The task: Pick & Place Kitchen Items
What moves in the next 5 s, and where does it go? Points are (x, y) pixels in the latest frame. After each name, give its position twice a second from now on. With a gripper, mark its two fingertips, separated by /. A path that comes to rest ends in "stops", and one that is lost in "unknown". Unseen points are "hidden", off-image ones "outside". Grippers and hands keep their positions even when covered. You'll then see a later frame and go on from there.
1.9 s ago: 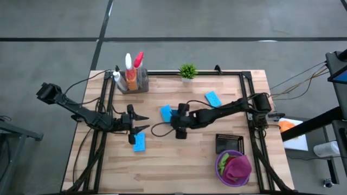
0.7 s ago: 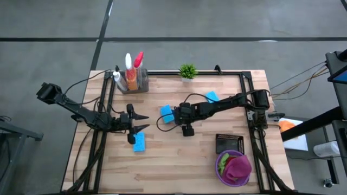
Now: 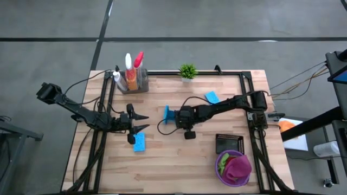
dark blue sponge: (175, 115) (175, 115) (175, 115) (176, 115) (175, 115) (175, 115) (175, 115) (175, 116) (184, 119) (194, 123) (211, 125)
robot's right gripper: (183, 126)/(183, 126) (182, 129)/(182, 129) (169, 135)/(169, 135) (174, 137)/(173, 130) (175, 134)/(173, 122) (179, 123)/(179, 111) (181, 119)/(181, 109) (182, 121)/(182, 111) (184, 116)/(184, 115) (193, 120)/(193, 120) (224, 122)/(224, 122)

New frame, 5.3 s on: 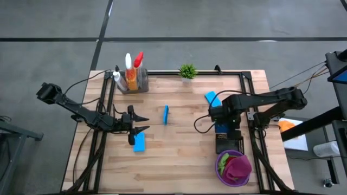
dark blue sponge: (223, 127) (225, 136) (223, 139) (222, 141) (223, 139) stops
robot's right gripper: (232, 127)/(232, 127) (238, 134)/(238, 134) (234, 139)/(234, 139) (233, 139)/(233, 136) (235, 141)/(234, 132) (227, 136)/(225, 127) (221, 131)/(220, 121) (212, 123)/(212, 113) (192, 122)/(188, 114) (190, 112)/(190, 103) (200, 95)/(200, 95)

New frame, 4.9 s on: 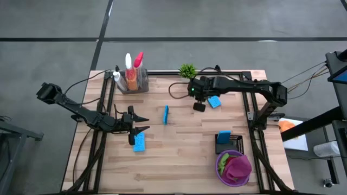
light blue sponge: (213, 100) (214, 100) (214, 100) (213, 103) (211, 105) (212, 106) (208, 112) (201, 125) (199, 130) (199, 130) hidden
robot's right gripper: (197, 97)/(197, 96) (207, 96)/(207, 96) (211, 100)/(211, 100) (211, 104)/(211, 104) (204, 113)/(204, 113) (211, 104)/(211, 104) (207, 113)/(207, 113) (199, 127)/(199, 127) (193, 136)/(191, 130) (191, 136)/(191, 127) (195, 135)/(195, 127)

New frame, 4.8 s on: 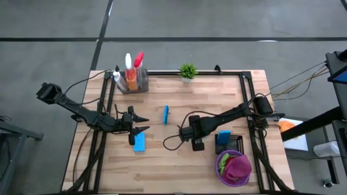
light blue sponge: hidden (199, 129) (197, 130) (186, 153) (183, 158) (183, 158) (183, 159) (183, 159) (183, 159) (182, 160) (180, 154)
robot's right gripper: (193, 138)/(193, 130) (195, 133)/(195, 127) (195, 132)/(195, 132) (189, 153)/(189, 153) (190, 157)/(190, 157) (190, 160)/(190, 160) (189, 161)/(189, 161) (190, 164)/(188, 162) (191, 164)/(185, 154) (189, 159)/(186, 154) (187, 155)/(187, 155)

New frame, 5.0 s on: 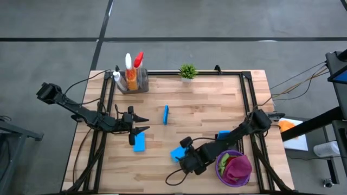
light blue sponge: (180, 154) (191, 147) (202, 140) (215, 134) (222, 137) (225, 139) (225, 141) (225, 144) stops
robot's right gripper: (187, 155)/(187, 155) (183, 164)/(183, 164) (202, 147)/(202, 147) (224, 134)/(224, 134) (230, 140)/(230, 140) (232, 141)/(232, 141) (232, 143)/(232, 143) (231, 142)/(231, 142) (226, 141)/(226, 141) (219, 138)/(219, 138) (199, 133)/(199, 130)

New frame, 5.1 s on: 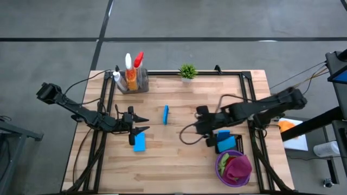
light blue sponge: (165, 115) (165, 115) hidden hidden hidden hidden (160, 141) (164, 137) (190, 132) (208, 134) (222, 137)
robot's right gripper: (196, 133)/(195, 127) (182, 126)/(176, 115) (172, 124)/(164, 115) (169, 120)/(163, 114) (167, 115)/(167, 115) (171, 122)/(171, 122) (164, 139)/(164, 139) (164, 135)/(164, 135) (190, 132)/(190, 132) (223, 127)/(223, 127) (227, 135)/(227, 135)

